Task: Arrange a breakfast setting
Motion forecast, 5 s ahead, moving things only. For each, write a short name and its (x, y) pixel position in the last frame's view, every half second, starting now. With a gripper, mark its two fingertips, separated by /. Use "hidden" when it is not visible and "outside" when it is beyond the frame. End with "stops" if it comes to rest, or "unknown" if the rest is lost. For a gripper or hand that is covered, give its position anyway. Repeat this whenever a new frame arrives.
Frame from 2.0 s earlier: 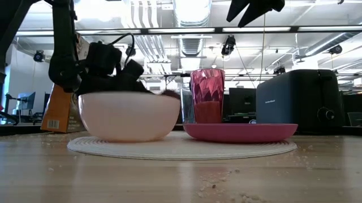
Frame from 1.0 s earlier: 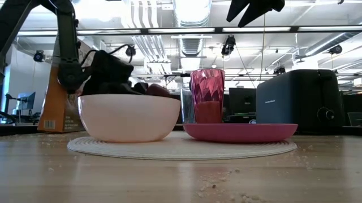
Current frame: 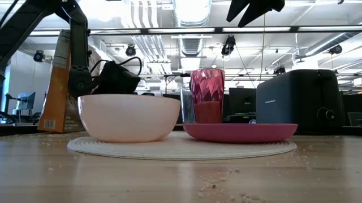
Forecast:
orange cereal box: (75, 84) (74, 84) (71, 83) (64, 83) (61, 82) (62, 82) (68, 83) stops
robot's left gripper: (165, 110)/(155, 113) (164, 113)/(153, 120) (161, 104)/(153, 111) (157, 70)/(152, 72) (143, 22)/(132, 12) (143, 13)/outside outside outside outside outside outside
robot's right gripper: (229, 16)/(238, 24) (229, 17)/(238, 24) (229, 16)/(238, 24) (229, 17)/(238, 24) (229, 16)/(238, 24) (221, 9)/(229, 19) (216, 14)/(226, 25) (209, 33)/(215, 42) (218, 47)/(227, 52) (209, 65)/(217, 69) (202, 69)/(206, 72)

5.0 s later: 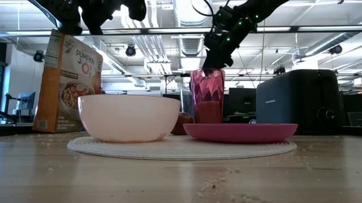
grey-green fork: (194, 104) (194, 104) (194, 104) (194, 104) (194, 102) (194, 96) (192, 76) (190, 57) (187, 44) (183, 43) (181, 45)
robot's left gripper: outside outside outside outside outside outside (163, 20)/(158, 12) (162, 44)/(167, 41) (167, 50)/(175, 49) (177, 48)/(185, 47) (181, 47)/(187, 46)
robot's right gripper: (202, 69)/(206, 72) (195, 75)/(199, 76) (195, 73)/(199, 74) (193, 79)/(197, 80) (195, 80)/(195, 80) (197, 71)/(197, 71) (200, 44)/(200, 44) (197, 29)/(197, 29) (196, 25)/(196, 25) stops

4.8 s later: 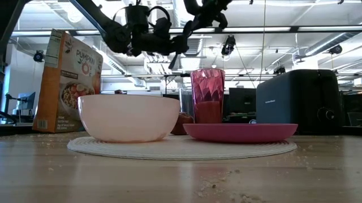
grey-green fork: (181, 45) (182, 45) (181, 47) (183, 48) (184, 48) (182, 46) (182, 45) (180, 52) (174, 60) (153, 64) (131, 69)
robot's left gripper: (180, 47)/(187, 46) (184, 46)/(186, 46) (186, 48)/(186, 48) (187, 49)/(187, 49) (182, 51)/(185, 51) (182, 52)/(183, 52) (183, 51)/(183, 51) (184, 55)/(184, 55) (181, 68)/(181, 68) (155, 60)/(155, 60) (134, 67)/(134, 67)
robot's right gripper: (193, 28)/(194, 28) (194, 28)/(194, 28) (193, 31)/(193, 31) (195, 31)/(195, 31) (196, 32)/(196, 32) (195, 29)/(195, 29) (196, 29)/(196, 29) (200, 30)/(204, 31) (216, 38)/(221, 39) (228, 35)/(232, 36) (227, 11)/(228, 15)

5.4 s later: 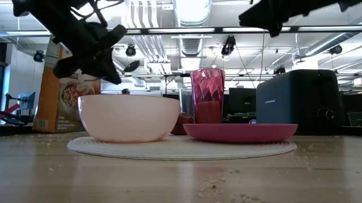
grey-green fork: (113, 73) (88, 88) (63, 103) (66, 119) (66, 136) (65, 140) stops
robot's left gripper: (120, 81)/(120, 81) (94, 93)/(94, 93) (66, 117)/(66, 117) (73, 131)/(74, 131) (71, 133)/(79, 131) (60, 81)/(67, 80) (99, 44)/(100, 40) (108, 38)/(107, 35) (94, 56)/(94, 53) (93, 52)/(92, 49) (93, 53)/(92, 50)
robot's right gripper: (241, 11)/(241, 16) (260, 33)/(259, 39) (268, 35)/(267, 39) (268, 38)/(267, 43) stops

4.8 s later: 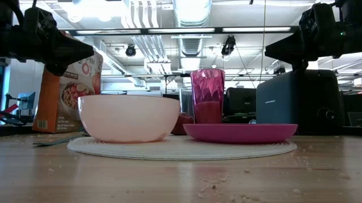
robot's right gripper: (268, 40)/(267, 44) (268, 40)/(267, 44) (278, 58)/(277, 61) (279, 62)/(278, 65) stops

